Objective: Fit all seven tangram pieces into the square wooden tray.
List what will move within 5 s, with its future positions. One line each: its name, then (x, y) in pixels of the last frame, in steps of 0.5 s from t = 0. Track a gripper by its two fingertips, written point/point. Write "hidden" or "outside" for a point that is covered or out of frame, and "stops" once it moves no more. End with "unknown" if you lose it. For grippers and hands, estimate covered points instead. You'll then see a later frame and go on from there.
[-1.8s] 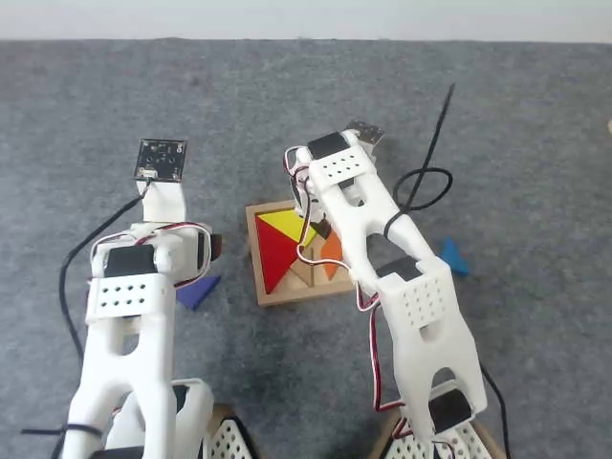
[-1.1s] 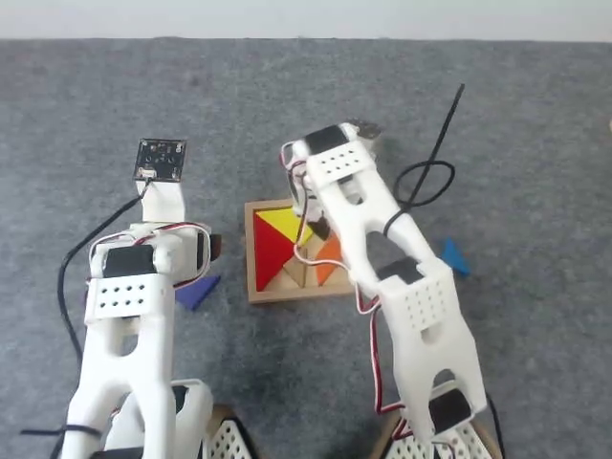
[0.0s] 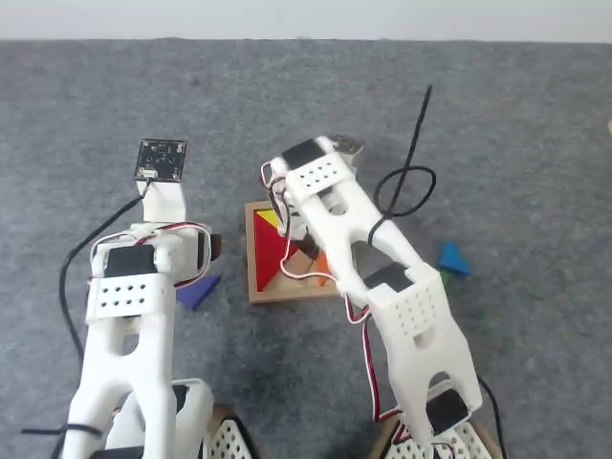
square wooden tray: (300, 249) (301, 249) (314, 246) stops
large red triangle: (271, 250) (272, 250) (288, 250) stops
large yellow triangle: (296, 221) (296, 221) (310, 218) stops
small tan triangle: (297, 267) (299, 266) (317, 261) stops
orange parallelogram: (326, 257) (327, 252) (347, 226) (368, 214) (388, 202) hidden (423, 227) (426, 227) (432, 228) (438, 228) (439, 229)
right gripper: (313, 255)/(336, 247) (315, 250)/(338, 244) (336, 224)/(358, 219) (359, 220)/(381, 213) (382, 216)/(404, 208) (411, 224)/(432, 218) (419, 227)/(441, 223) (423, 226)/(445, 223) (433, 225)/(454, 223) (442, 224)/(462, 223) (434, 225)/(457, 223)

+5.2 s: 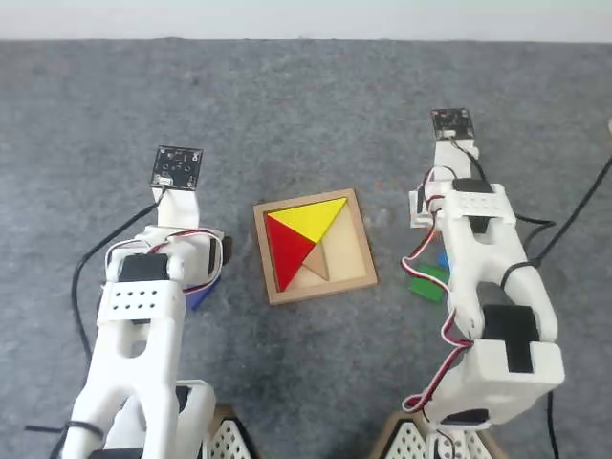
orange parallelogram: (439, 229) (439, 229) hidden (446, 221) (448, 222) (441, 220) (429, 216) (420, 213) (399, 218) (375, 225) (351, 231)
right gripper: (429, 226)/(453, 224) (435, 228)/(458, 226) (432, 221)/(457, 219) (429, 212)/(456, 210) (439, 215)/(462, 214) (434, 215)/(456, 214) (419, 214)/(441, 211) (410, 213)/(432, 210) (388, 217)/(411, 213) (363, 222)/(386, 217) (338, 228)/(361, 222)

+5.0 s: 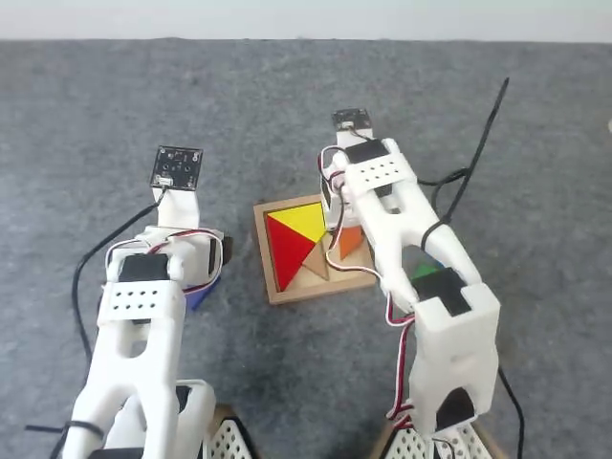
small tan triangle: (317, 261) (317, 261) (317, 261) (317, 261) (317, 261) (316, 262) (315, 264) (315, 263) (319, 257) (324, 251) (325, 250)
right gripper: (338, 228)/(361, 222) (337, 226)/(361, 221) (335, 225)/(361, 219) (333, 224)/(361, 218) (323, 226)/(349, 217) (319, 241)/(343, 229) (319, 262)/(340, 250) (308, 267)/(330, 254) (316, 259)/(337, 247) (327, 249)/(348, 237) (336, 235)/(359, 225)

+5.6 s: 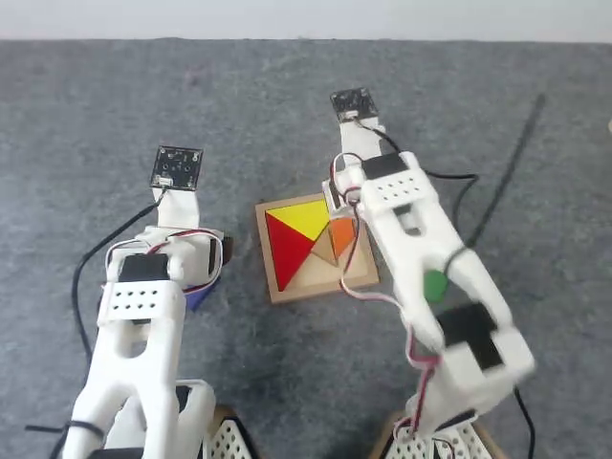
green square: (429, 282) hidden hidden hidden hidden (380, 299) (357, 305) (357, 305) (357, 305) (357, 305) hidden
small blue triangle: hidden (452, 259) (452, 259) hidden hidden hidden hidden hidden (440, 271) stops
right gripper: (347, 218)/(371, 209) (380, 260)/(401, 244) (408, 307)/(426, 283) (400, 309)/(417, 284) (391, 311)/(408, 285) (385, 306)/(402, 280) (377, 295)/(396, 270) (351, 299)/(373, 277) (347, 313)/(369, 291) (342, 317)/(365, 295) (344, 320)/(367, 298)

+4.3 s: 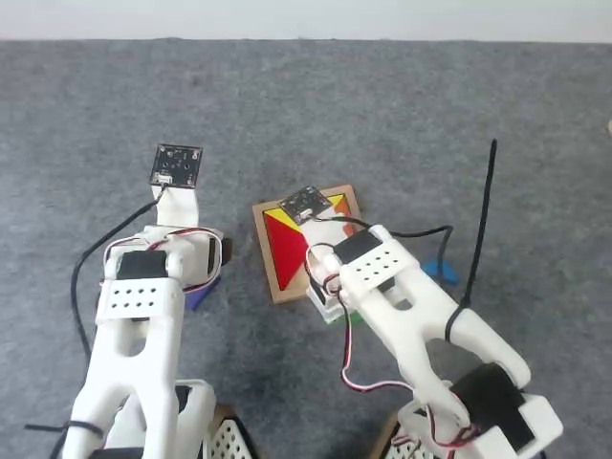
green square: (357, 305) hidden hidden hidden hidden hidden hidden (322, 260) (321, 258) (320, 254) (318, 252)
right gripper: (340, 316)/(364, 294) (343, 318)/(366, 296) (346, 322)/(367, 301) (365, 311)/(386, 290) (337, 295)/(357, 273) (312, 290)/(329, 266) (302, 281)/(319, 257) (309, 271)/(329, 248) (310, 267)/(331, 244) (310, 265)/(332, 241) (322, 256)/(344, 233)

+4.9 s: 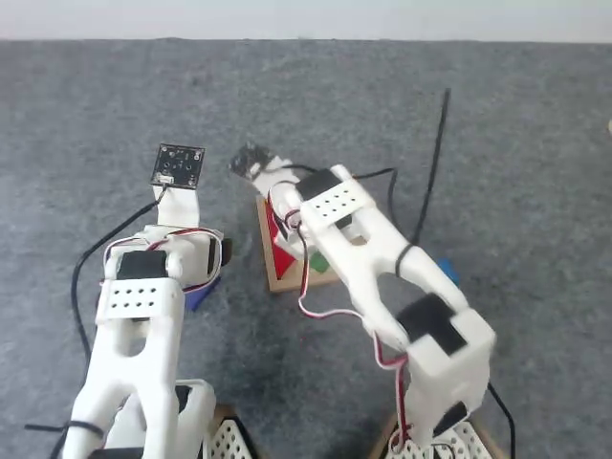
purple triangle: (194, 291) (194, 291) (194, 291) (194, 291) (194, 291) (194, 291) (194, 291) (194, 291) (195, 289) (216, 244) (272, 238)
left gripper: (180, 262)/(195, 264) (171, 256)/(186, 256) (159, 258)/(178, 264) (166, 271)/(185, 289) (168, 272)/(172, 300) (185, 276)/(186, 307) (187, 278)/(187, 306) (188, 280)/(188, 304) (189, 279)/(189, 303) (208, 235)/(214, 259) (262, 229)/(277, 247)
right gripper: (306, 254)/(328, 230) (385, 265)/(407, 245) (410, 300)/(433, 285) (410, 308)/(434, 294) (409, 305)/(433, 291) (409, 305)/(433, 291) (409, 305)/(433, 291) (409, 305)/(433, 291) (409, 305)/(433, 291) (409, 305)/(433, 291) (441, 302)/(466, 295)

